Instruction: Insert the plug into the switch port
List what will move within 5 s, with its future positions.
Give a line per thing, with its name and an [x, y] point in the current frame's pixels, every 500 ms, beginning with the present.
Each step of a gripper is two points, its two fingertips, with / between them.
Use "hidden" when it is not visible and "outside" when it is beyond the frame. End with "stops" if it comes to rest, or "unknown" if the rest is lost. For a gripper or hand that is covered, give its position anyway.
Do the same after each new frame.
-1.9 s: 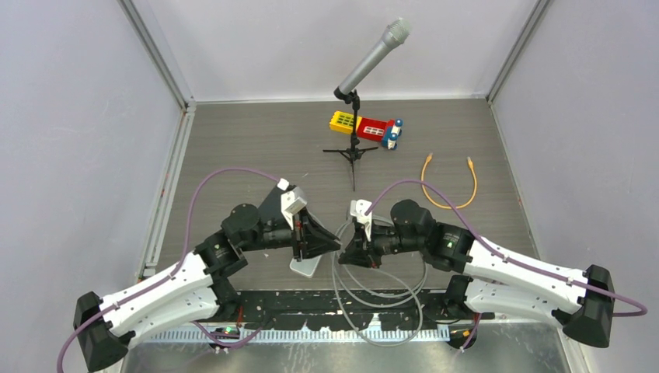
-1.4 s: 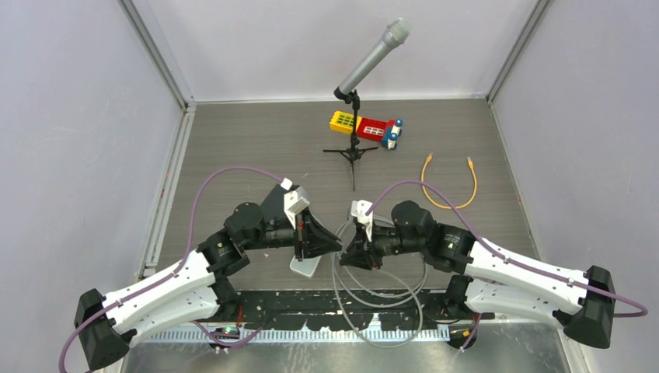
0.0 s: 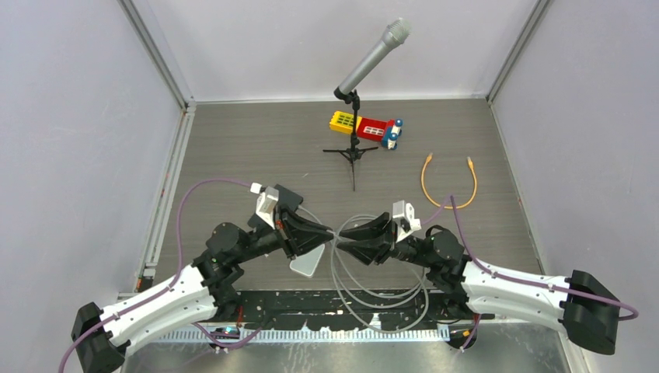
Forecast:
coiled grey ethernet cable: [374, 272] [374, 272] [373, 273] [375, 277] [374, 279] [379, 270] [383, 261] [387, 252] [384, 262] [381, 273] [378, 278]
robot's left gripper: [332, 230]/[332, 233] [332, 230]/[332, 233] [329, 228]/[331, 234] [290, 210]/[308, 213] [290, 248]/[312, 253] [287, 249]/[310, 254] [287, 250]/[310, 255] [290, 250]/[312, 255] [293, 250]/[315, 255] [289, 254]/[311, 258] [288, 254]/[310, 258]
robot's right gripper: [338, 244]/[339, 233] [338, 243]/[339, 235] [339, 241]/[339, 241] [347, 237]/[347, 237] [356, 240]/[356, 240] [401, 182]/[401, 182] [534, 110]/[534, 110] [433, 144]/[433, 144] [378, 203]/[378, 203] [355, 247]/[355, 247] [336, 263]/[336, 263]

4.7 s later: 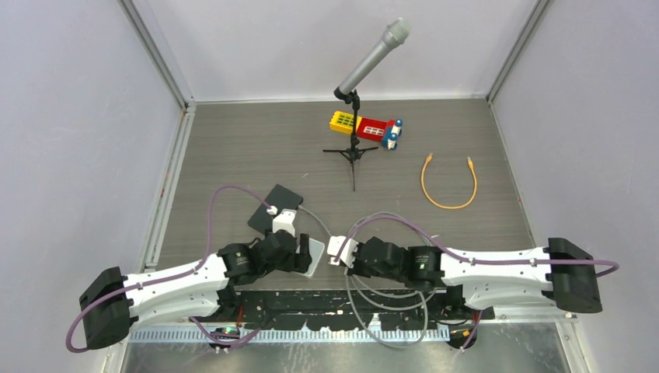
small white network switch: [308, 258] [308, 257] [309, 257] [309, 257] [309, 257] [307, 257] [307, 257] [308, 256] [308, 253] [307, 248] [306, 242]
robot's left gripper: [289, 254]/[311, 258] [288, 254]/[310, 258] [286, 255]/[308, 258] [286, 255]/[308, 258] [286, 255]/[309, 258] [286, 243]/[309, 244] [297, 242]/[316, 244] [297, 246]/[313, 247] [301, 243]/[313, 244] [303, 238]/[314, 239] [301, 234]/[312, 235]
robot's right gripper: [344, 257]/[344, 257] [329, 267]/[329, 267] [328, 275]/[328, 275] [333, 276]/[333, 276] [340, 265]/[340, 265] [339, 264]/[339, 264] [335, 263]/[335, 263] [334, 263]/[334, 263] [334, 262]/[334, 262] [333, 258]/[333, 258] [331, 253]/[331, 253]

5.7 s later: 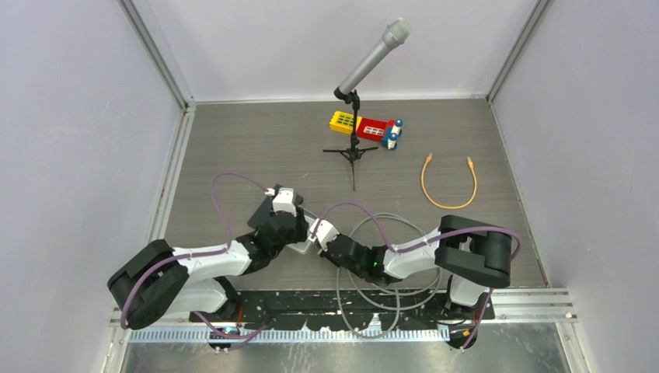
small white network switch: [303, 234] [302, 233] [302, 234] [302, 242] [299, 249] [293, 261] stops
robot's left gripper: [298, 226]/[309, 227] [294, 226]/[306, 227] [294, 229]/[306, 230] [295, 234]/[307, 236] [308, 238]/[319, 241] [311, 256]/[325, 262] [295, 243]/[315, 249] [273, 255]/[302, 257] [276, 265]/[305, 267] [280, 266]/[308, 270] [284, 267]/[307, 271]
robot's right gripper: [327, 244]/[327, 244] [326, 237]/[326, 237] [325, 236]/[325, 236] [324, 250]/[324, 250] [313, 275]/[313, 275] [322, 271]/[322, 271] [325, 266]/[325, 266] [327, 264]/[327, 264] [332, 263]/[332, 263] [333, 262]/[333, 262] [337, 266]/[337, 266]

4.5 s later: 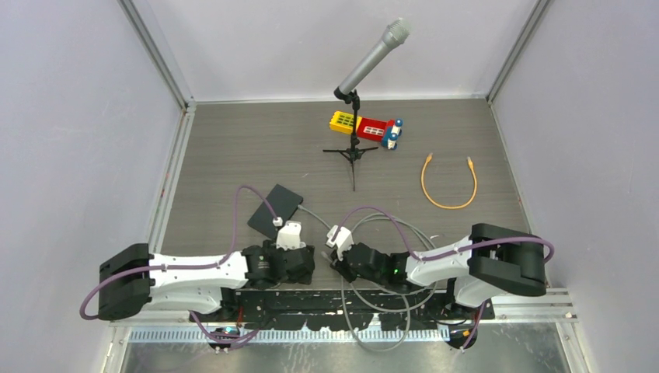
small white network switch: [293, 261] [295, 260] [302, 260] [314, 256] [318, 257] [320, 258] stops
robot's left gripper: [280, 266]/[308, 270] [284, 267]/[307, 271] [290, 265]/[311, 272] [300, 263]/[321, 272] [304, 263]/[324, 273] [305, 265]/[325, 275] stops
robot's right gripper: [333, 262]/[333, 262] [337, 267]/[337, 267] [341, 259]/[341, 259] [346, 260]/[346, 260] [348, 262]/[348, 262] [349, 263]/[349, 263] [348, 265]/[348, 265] [351, 267]/[351, 267] stops

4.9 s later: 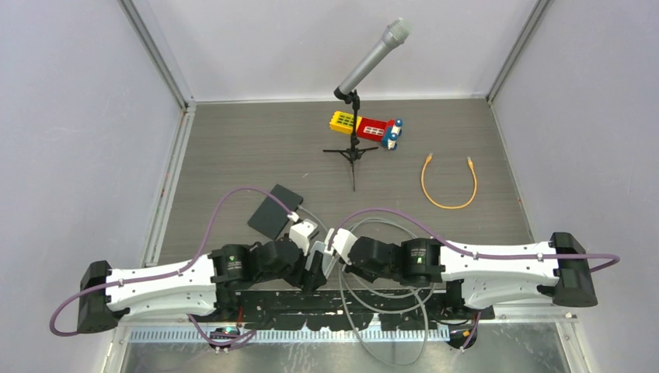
robot's left gripper: [307, 267]/[326, 280] [307, 268]/[326, 281] [305, 269]/[324, 282] [305, 269]/[324, 282] [304, 268]/[323, 281] [303, 269]/[320, 282] [305, 264]/[323, 276] [317, 266]/[331, 280] [300, 255]/[318, 267] [296, 262]/[317, 272] [298, 262]/[320, 269]

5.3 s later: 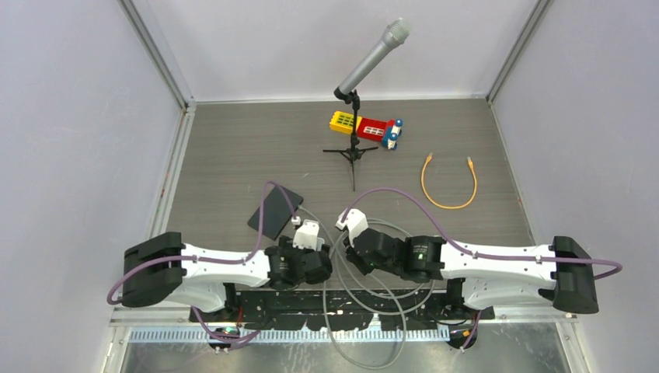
robot's left gripper: [292, 260]/[320, 265] [302, 260]/[325, 263] [290, 258]/[314, 264] [277, 241]/[298, 249] [294, 246]/[314, 260] [302, 252]/[322, 268] [305, 254]/[325, 270] [305, 255]/[325, 271] [292, 252]/[313, 265] stops
robot's right gripper: [350, 256]/[350, 256] [353, 255]/[353, 255] [360, 255]/[360, 255] [354, 257]/[354, 257] [339, 267]/[339, 267] [336, 266]/[336, 266] [345, 261]/[345, 261] [350, 257]/[350, 257] [364, 245]/[364, 245] [367, 244]/[371, 243] [367, 244]/[369, 244]

